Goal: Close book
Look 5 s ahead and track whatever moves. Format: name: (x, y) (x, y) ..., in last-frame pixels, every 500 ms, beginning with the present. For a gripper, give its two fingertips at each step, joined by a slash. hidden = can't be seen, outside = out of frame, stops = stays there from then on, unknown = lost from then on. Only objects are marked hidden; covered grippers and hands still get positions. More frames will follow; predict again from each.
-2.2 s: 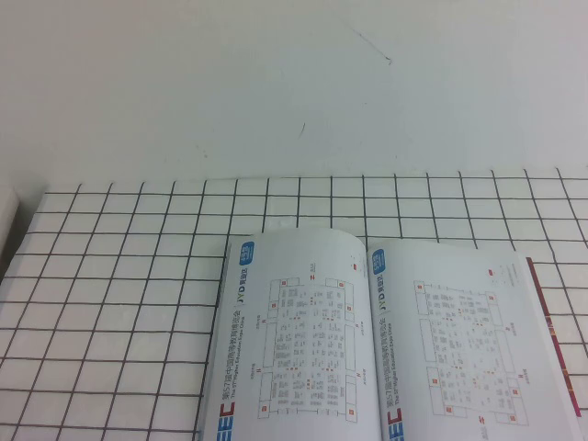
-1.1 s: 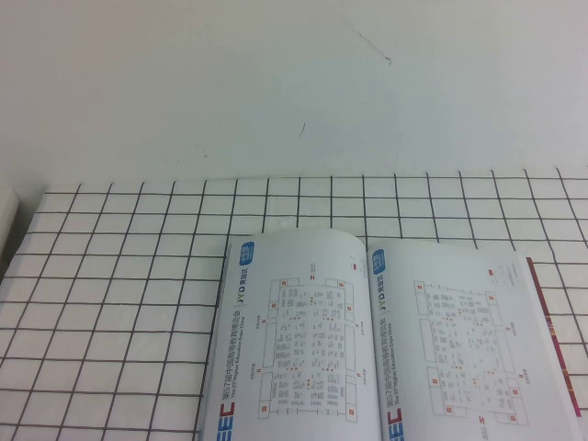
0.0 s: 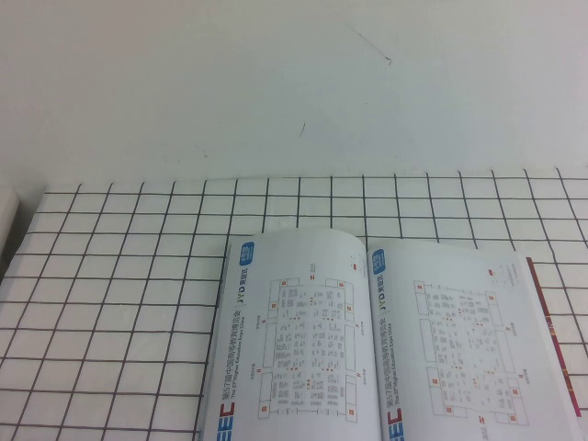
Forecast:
left gripper: outside outside outside outside outside outside outside outside (92, 348)/(95, 373) (144, 350)/(149, 374) (187, 358)/(192, 376)
right gripper: outside outside outside outside outside outside outside (537, 327)/(539, 345) (485, 339)/(489, 356) (443, 352)/(454, 368) (418, 367)/(431, 382)

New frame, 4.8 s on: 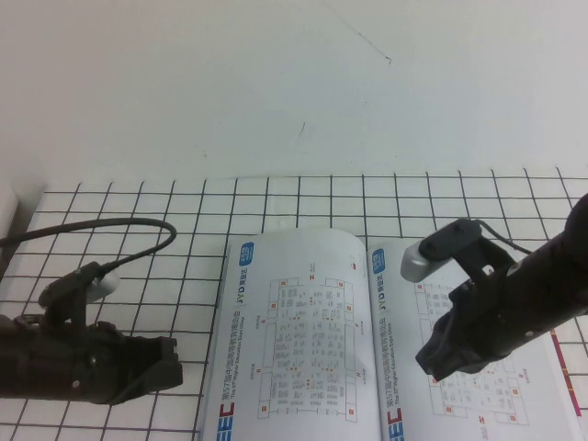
white exhibition catalogue book: (384, 342) (387, 338) (405, 329) (446, 329) (467, 335) (474, 347) stops
left gripper: (175, 351)/(181, 375) (217, 359)/(221, 372) (307, 310)/(308, 324) (379, 167)/(379, 179) (287, 142)/(283, 162) (78, 268)/(81, 282) (58, 370)/(62, 384) (70, 420)/(76, 429) (63, 435)/(71, 439) outside outside
right gripper: (418, 359)/(433, 376) (417, 374)/(429, 388) (416, 373)/(428, 387) (416, 371)/(427, 386) (469, 262)/(478, 275) outside outside outside outside outside outside

